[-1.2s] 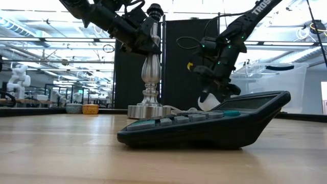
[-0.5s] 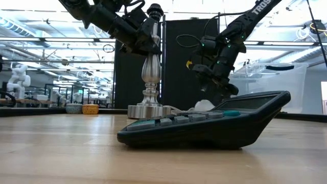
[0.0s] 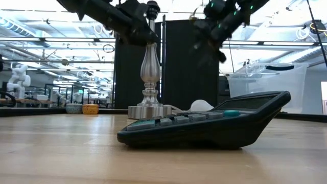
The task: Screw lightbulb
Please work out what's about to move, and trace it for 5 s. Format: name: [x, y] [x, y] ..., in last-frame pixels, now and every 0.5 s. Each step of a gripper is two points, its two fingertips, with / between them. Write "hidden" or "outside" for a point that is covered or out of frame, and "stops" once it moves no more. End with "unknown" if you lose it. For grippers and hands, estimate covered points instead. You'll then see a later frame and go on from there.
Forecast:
silver metal lamp: [151, 63] [153, 62] [156, 61] [158, 60] stops
robot's left gripper: [154, 41]/[160, 36] [128, 9]/[131, 2] [148, 23]/[151, 16] [166, 36]/[168, 31] [165, 27]/[169, 13] [131, 6]/outside outside [100, 23]/[100, 23] [101, 42]/[101, 42] [100, 48]/[100, 48] [100, 49]/[100, 49]
robot's right gripper: [188, 58]/[196, 68] [203, 12]/[205, 20] [207, 16]/[207, 17] [206, 15]/[207, 16] [207, 16]/[207, 17] [205, 3]/[205, 4] outside [236, 3]/[236, 3] [234, 35]/[234, 35] [240, 53]/[240, 53] [249, 50]/[249, 50]

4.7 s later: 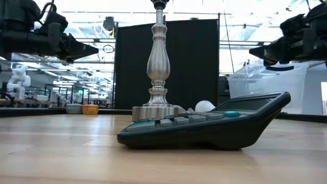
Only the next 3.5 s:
robot's left gripper: [100, 47]/[100, 47] [99, 56]/[99, 56] [98, 57]/[98, 57] [94, 68]/[94, 68] stops

